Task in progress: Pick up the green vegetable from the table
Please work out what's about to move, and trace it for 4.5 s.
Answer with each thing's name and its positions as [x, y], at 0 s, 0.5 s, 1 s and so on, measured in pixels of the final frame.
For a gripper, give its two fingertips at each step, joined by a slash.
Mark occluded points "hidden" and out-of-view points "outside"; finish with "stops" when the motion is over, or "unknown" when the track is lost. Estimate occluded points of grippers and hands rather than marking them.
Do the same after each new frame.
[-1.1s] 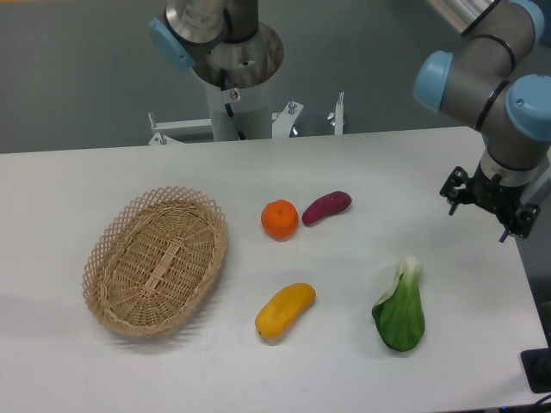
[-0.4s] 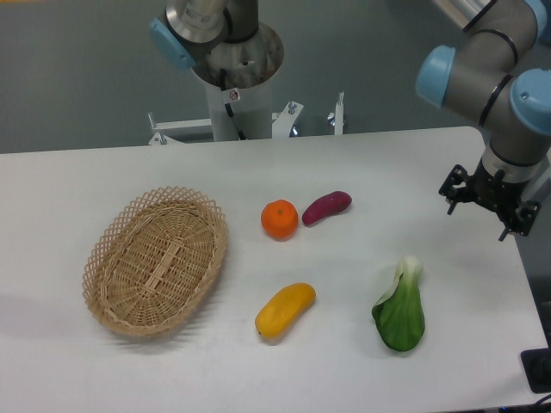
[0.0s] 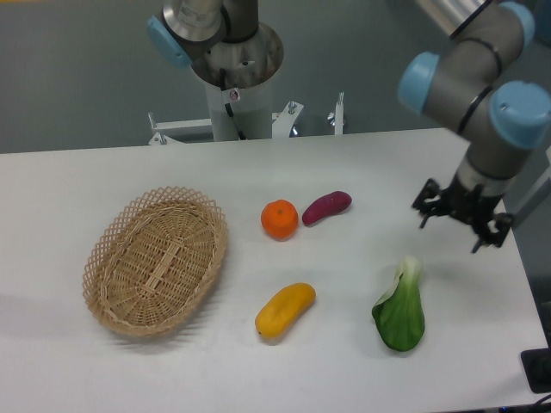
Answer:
green bok choy: [400, 308] [400, 308] [400, 308] [400, 308] [399, 307] [409, 311] [413, 307] [422, 296] [437, 280] [452, 264]
gripper: [473, 248]/[426, 226] [418, 276]/[374, 257] [430, 289]/[386, 271] [425, 300]/[382, 280] [413, 302]/[392, 293] [408, 299]/[405, 298] [414, 294]/[411, 292] [408, 281]/[404, 279] [439, 245]/[435, 243] [456, 241]/[453, 239]

